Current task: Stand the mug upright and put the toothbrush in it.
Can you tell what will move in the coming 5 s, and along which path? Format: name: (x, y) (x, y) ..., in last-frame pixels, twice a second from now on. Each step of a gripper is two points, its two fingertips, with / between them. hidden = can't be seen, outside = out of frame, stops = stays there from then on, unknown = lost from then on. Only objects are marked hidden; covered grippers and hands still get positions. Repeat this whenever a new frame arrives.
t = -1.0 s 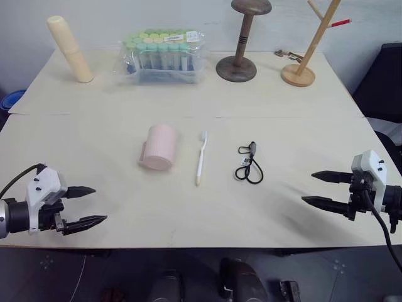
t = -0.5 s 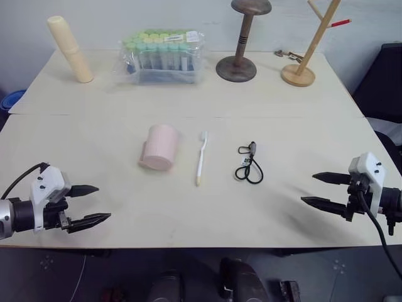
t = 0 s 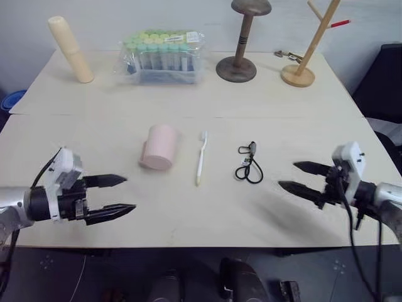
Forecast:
pink mug: (160, 147) (157, 148) (153, 149) (153, 147) (153, 147) (157, 147) (165, 140) (168, 130) (171, 120) (175, 129) (175, 145)
black bungee cord with carabiner: (249, 164) (246, 163) (243, 162) (262, 164) (326, 180) (342, 188) (347, 192) (346, 192) stops
left gripper: (128, 179)/(136, 206) (150, 160)/(158, 191) (161, 149)/(170, 179) (176, 138)/(185, 169) (201, 135)/(207, 169) (148, 131)/(147, 141) (138, 131)/(137, 135) (146, 121)/(145, 125) (153, 111)/(153, 116) (147, 119)/(158, 125) (135, 141)/(156, 153)
right gripper: (293, 164)/(278, 182) (267, 150)/(254, 163) (251, 150)/(244, 159) (262, 150)/(259, 157) (326, 163)/(322, 170) (275, 152)/(267, 169) (251, 158)/(245, 180) (253, 153)/(245, 174) (254, 148)/(244, 167) (250, 145)/(240, 163) (241, 145)/(231, 162)

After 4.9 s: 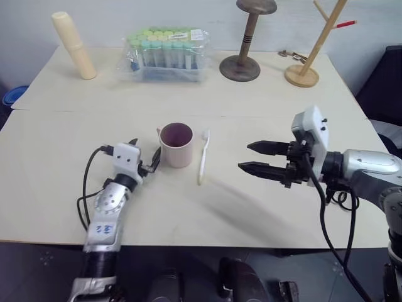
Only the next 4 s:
pink mug: (176, 145) (173, 145) (165, 147) (164, 147) (164, 147) (157, 149) (155, 149) (155, 149) (164, 147)
white toothbrush: (203, 157) (201, 157) (196, 157) (208, 151) (199, 139) (151, 94) (133, 93) (135, 126) (147, 128)
black bungee cord with carabiner: (345, 190) (345, 186) (336, 180) (335, 180) (335, 180) (328, 176) (327, 176) (327, 176) (335, 180)
left gripper: (138, 138)/(161, 147) (123, 150)/(135, 176) (117, 146)/(123, 177) (124, 145)/(130, 174) (121, 140)/(129, 169) (102, 131)/(116, 157) (101, 131)/(117, 157) (103, 128)/(119, 154) (96, 136)/(109, 162)
right gripper: (246, 146)/(237, 165) (220, 143)/(207, 152) (199, 144)/(190, 150) (202, 144)/(198, 147) (195, 132)/(191, 135) (147, 84)/(141, 87) (129, 83)/(123, 86) (124, 87)/(108, 95) (204, 118)/(197, 134)

